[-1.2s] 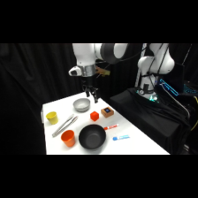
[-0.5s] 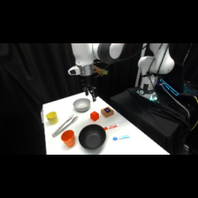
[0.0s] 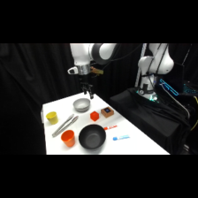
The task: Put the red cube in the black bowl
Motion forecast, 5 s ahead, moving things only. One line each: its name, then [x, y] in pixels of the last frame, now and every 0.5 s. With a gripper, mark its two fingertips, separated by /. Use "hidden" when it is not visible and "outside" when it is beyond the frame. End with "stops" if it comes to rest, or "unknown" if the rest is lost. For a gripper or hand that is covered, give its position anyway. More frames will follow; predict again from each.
red cube: [95, 116] [95, 116] [95, 116] [95, 116] [95, 116] [95, 116] [95, 116] [94, 116] [94, 112] [94, 106] [95, 108]
gripper: [86, 94]/[92, 98] [85, 98]/[91, 102] [87, 102]/[92, 107] [90, 106]/[96, 111] [91, 109]/[97, 115] [92, 112]/[99, 117] [93, 113]/[98, 118] [93, 115]/[97, 118] [93, 112]/[96, 115] [93, 105]/[96, 108] [94, 102]/[97, 106]

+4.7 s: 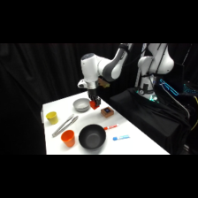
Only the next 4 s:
red cube: [94, 104] [95, 109] [95, 114] [95, 120] [95, 128] [95, 135] [95, 138] stops
gripper: [94, 103]/[97, 106] [94, 103]/[97, 106] [94, 109]/[98, 113] [93, 119]/[97, 124] [92, 127]/[97, 132] [92, 130]/[97, 137] [89, 128]/[96, 138] [91, 119]/[98, 128] [93, 107]/[101, 115]

